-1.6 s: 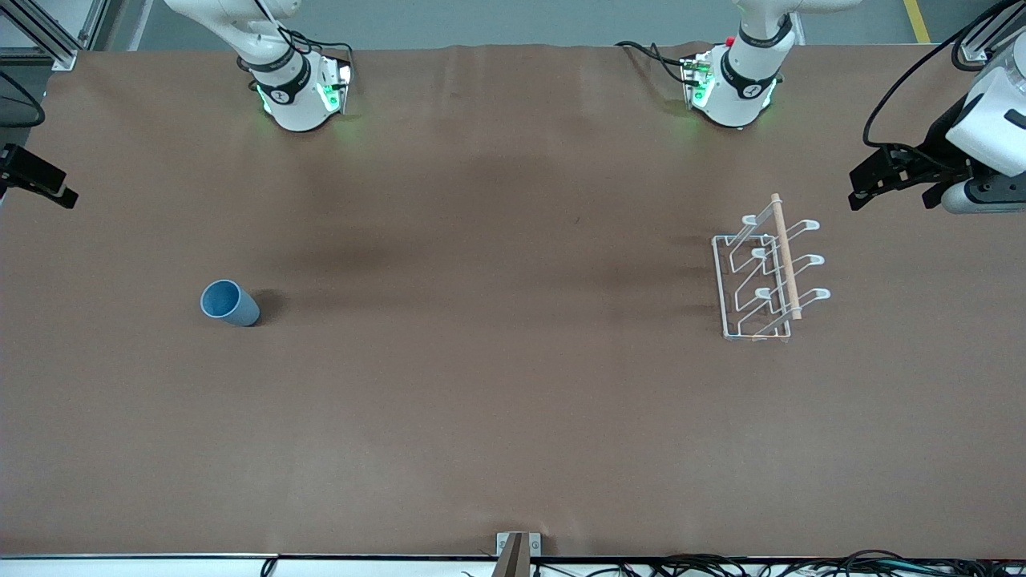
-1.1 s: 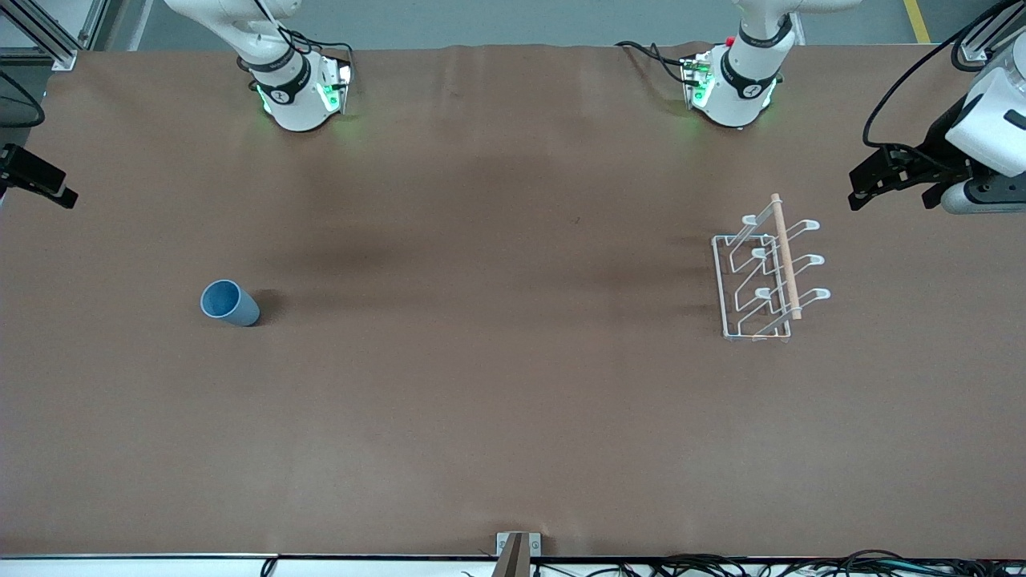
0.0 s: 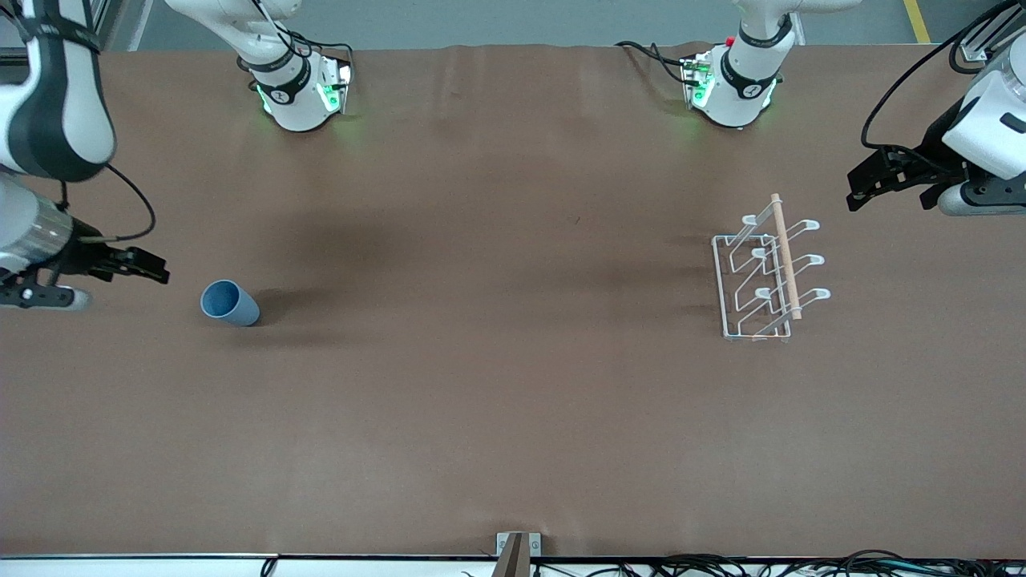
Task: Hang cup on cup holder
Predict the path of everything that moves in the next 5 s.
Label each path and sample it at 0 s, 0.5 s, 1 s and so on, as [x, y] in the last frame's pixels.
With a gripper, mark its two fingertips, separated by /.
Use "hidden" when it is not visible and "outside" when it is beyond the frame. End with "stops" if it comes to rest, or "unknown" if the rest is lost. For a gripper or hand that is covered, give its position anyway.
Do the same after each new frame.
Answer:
blue cup: [229, 303] [229, 303] [229, 303] [226, 306] [222, 309] [246, 302] [310, 276] [383, 244] [456, 212] hidden hidden
robot's left gripper: [852, 206]/[920, 204] [852, 206]/[919, 204] [851, 206]/[919, 205] [851, 206]/[918, 205] [851, 206]/[918, 205] [850, 206]/[917, 205] [854, 205]/[922, 205] [813, 185]/[881, 212] [691, 154]/[735, 203] [569, 136]/[592, 191] [522, 157]/[542, 208]
robot's right gripper: [113, 276]/[164, 279] [151, 304]/[196, 303] [174, 309]/[217, 308] [197, 312]/[217, 312] [207, 310]/[209, 310] [215, 307]/[217, 307] [328, 287]/[329, 287] [435, 243]/[436, 244] [459, 202]/[460, 202] [495, 196]/[496, 196] [499, 195]/[500, 195]

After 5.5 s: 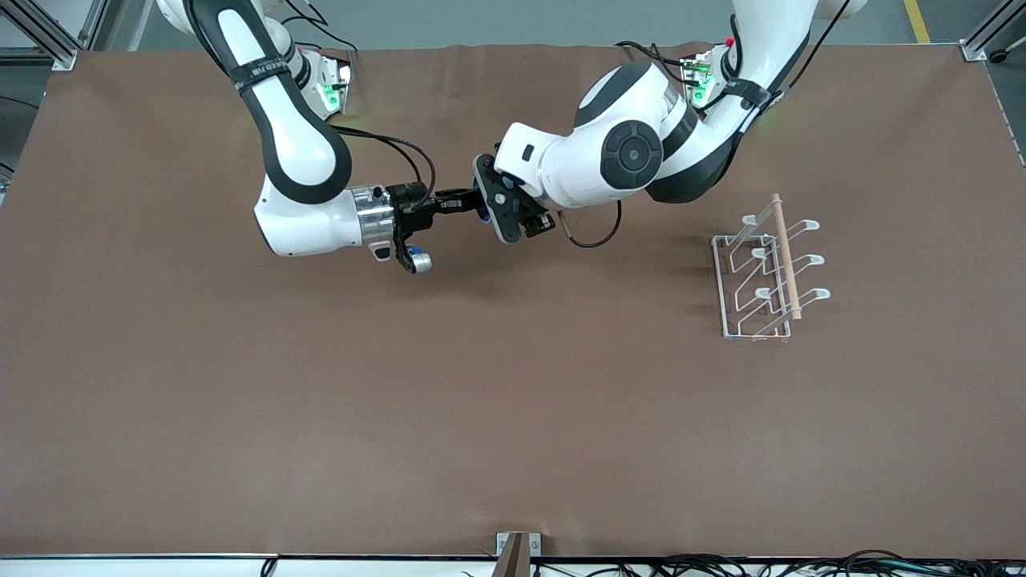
blue cup: hidden hidden [519, 210] [606, 223] [688, 226] [729, 238] [764, 261] [773, 271] [777, 277] [765, 286] [749, 297]
robot's left gripper: [496, 166]/[514, 216] [496, 172]/[510, 214] [506, 182]/[520, 224] [593, 201]/[609, 243] [684, 200]/[699, 239] [734, 230]/[739, 267] [780, 253]/[784, 290] [787, 257]/[790, 294] [790, 262]/[792, 299] stops
robot's right gripper: [501, 192]/[502, 192] [502, 193]/[503, 193] [492, 193]/[502, 194] [393, 230]/[417, 227] [219, 269]/[261, 268] [119, 271]/[174, 273] [12, 220]/[74, 232] outside/[58, 218] stops

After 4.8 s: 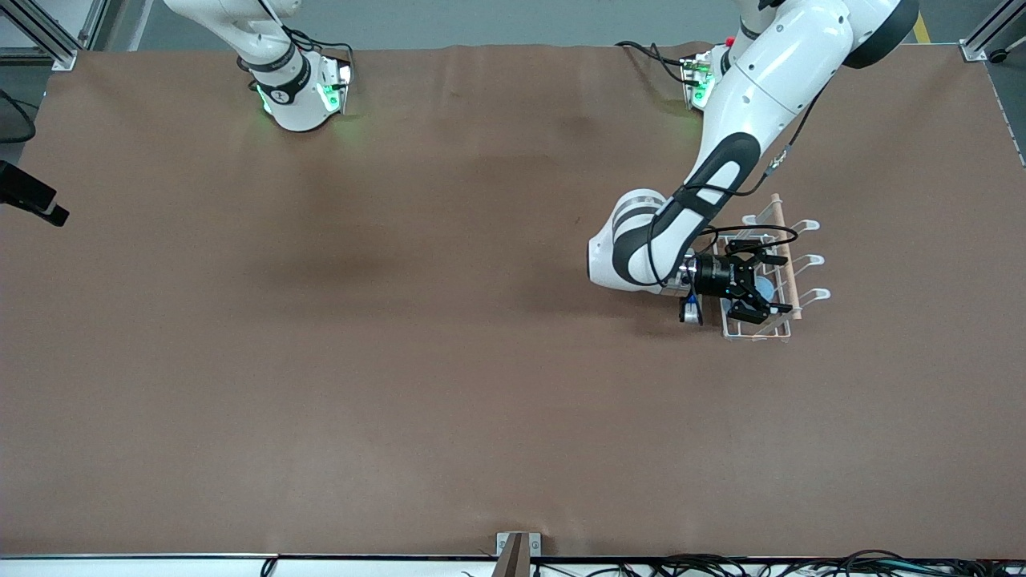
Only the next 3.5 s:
robot's left gripper: [788, 263]/[793, 307] [779, 250]/[813, 284] [759, 234]/[818, 254] [825, 219]/[900, 229] [896, 178]/[971, 180] [893, 198]/[968, 201] [872, 200]/[944, 200] [869, 196]/[941, 196]

